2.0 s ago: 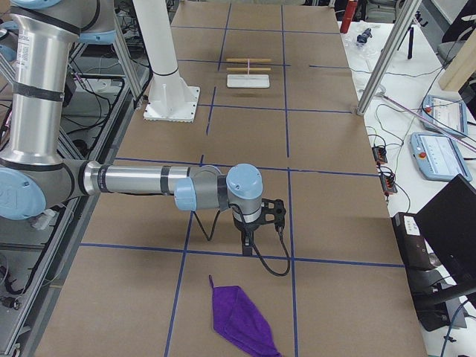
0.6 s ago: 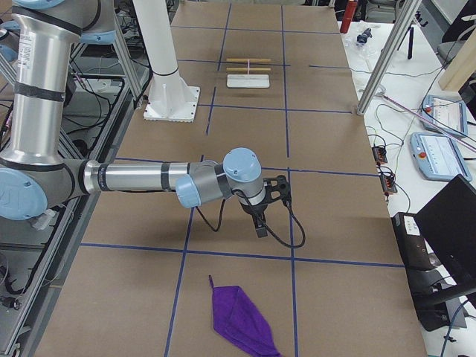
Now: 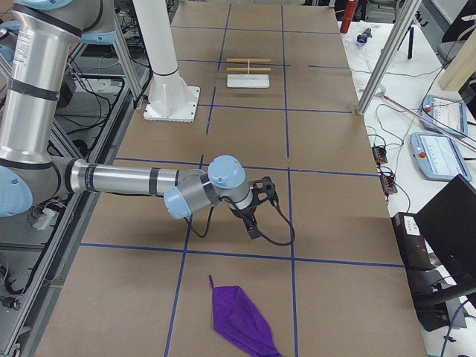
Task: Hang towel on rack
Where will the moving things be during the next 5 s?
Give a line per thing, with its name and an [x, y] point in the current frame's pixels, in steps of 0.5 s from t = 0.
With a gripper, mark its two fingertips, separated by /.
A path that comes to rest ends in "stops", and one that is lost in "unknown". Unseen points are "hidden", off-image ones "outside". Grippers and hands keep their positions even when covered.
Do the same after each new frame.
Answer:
purple towel: [242, 321] [242, 321] [242, 321] [242, 321] [242, 321] [242, 321] [242, 321] [242, 322] [242, 322] [243, 323] [253, 294]
robot's right gripper: [248, 212]/[256, 235] [234, 251]/[242, 274] [237, 279]/[248, 298] [236, 292]/[249, 309] [228, 302]/[242, 319] [226, 311]/[240, 328] [224, 316]/[237, 332] [223, 319]/[235, 333] [231, 324]/[232, 324] [239, 316]/[239, 316] [261, 280]/[261, 280]

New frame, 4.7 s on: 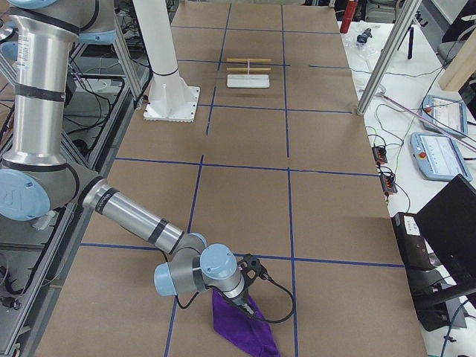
purple towel: [243, 323] [261, 273] [274, 222] [280, 168] [276, 128] [266, 99] [263, 90] [261, 85] [260, 85] [259, 85] [258, 80]
robot's left gripper: outside outside outside/[280, 1] [291, 12]/[286, 16] [285, 35]/[287, 36] [278, 54]/[283, 55] [268, 72]/[274, 73] [261, 78]/[267, 80] [262, 79]/[264, 80] [263, 79]/[263, 79] [261, 71]/[261, 71]
robot's right gripper: [245, 307]/[245, 307] [271, 254]/[271, 254] [279, 192]/[279, 193] [284, 133]/[284, 134] [279, 92]/[279, 92] [267, 69]/[267, 69] [262, 59]/[263, 60] [262, 57]/[262, 57] [262, 57]/[262, 57] [259, 60]/[259, 60] [250, 75]/[255, 86]

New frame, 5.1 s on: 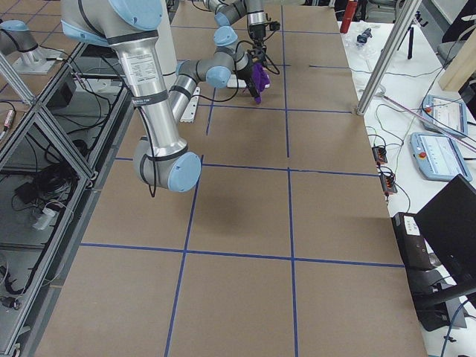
robot's left gripper: [261, 68]/[261, 68] [260, 57]/[260, 58] [259, 55]/[259, 55] [264, 52]/[264, 52] [266, 49]/[264, 52] [276, 31]/[269, 38] [286, 2]/[279, 9] outside outside outside outside
robot's right gripper: [252, 83]/[257, 96] [262, 124]/[270, 136] [268, 160]/[280, 175] [272, 174]/[283, 190] [266, 188]/[277, 205] [260, 213]/[266, 236] [254, 236]/[257, 263] [258, 230]/[260, 257] stops

